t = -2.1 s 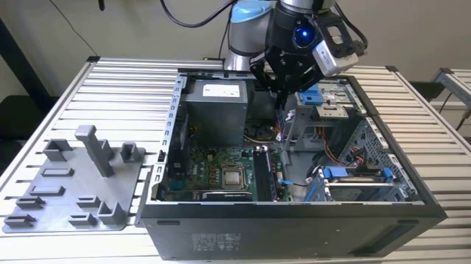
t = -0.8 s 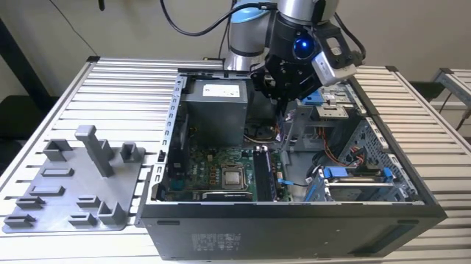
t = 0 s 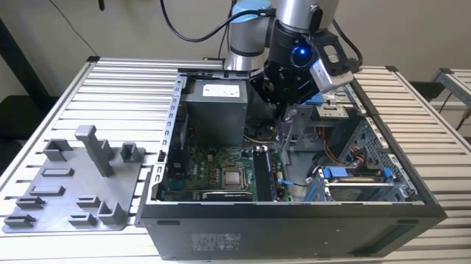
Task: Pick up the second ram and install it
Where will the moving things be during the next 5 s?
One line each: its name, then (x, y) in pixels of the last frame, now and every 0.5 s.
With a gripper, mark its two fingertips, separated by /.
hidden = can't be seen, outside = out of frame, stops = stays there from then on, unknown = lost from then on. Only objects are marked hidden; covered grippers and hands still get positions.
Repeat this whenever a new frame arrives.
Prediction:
RAM stick: (280, 131) (279, 133) (279, 136) (278, 139) (278, 142) (277, 145) (276, 148) (274, 150) (269, 154) (266, 158) (265, 162)
gripper: (279, 115)/(277, 115) (279, 118)/(277, 118) (278, 121)/(276, 121) (277, 124)/(275, 124) (277, 127)/(275, 127) (277, 129)/(275, 129) (276, 132)/(274, 132) (275, 135)/(273, 135) (267, 137)/(265, 137) (265, 141)/(263, 141) (265, 145)/(263, 145)

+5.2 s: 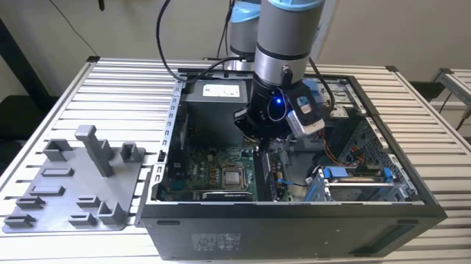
RAM stick: (265, 164) (265, 166) (264, 168) (264, 171) (263, 173) (263, 175) (263, 177) stops
gripper: (265, 147)/(263, 147) (264, 150)/(263, 150) (264, 153)/(262, 153) (263, 156)/(262, 156) (263, 157)/(261, 157) (263, 160)/(261, 160) (263, 162)/(261, 162) stops

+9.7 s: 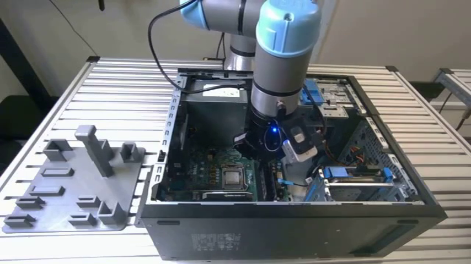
gripper: (264, 166)/(262, 166) (264, 166)/(262, 166) (263, 166)/(262, 166) (263, 166)/(262, 166) (263, 166)/(262, 166) (263, 166)/(262, 166) (263, 167)/(261, 167) (263, 167)/(261, 167) (265, 167)/(260, 167) (266, 163)/(260, 163) (267, 158)/(262, 158)

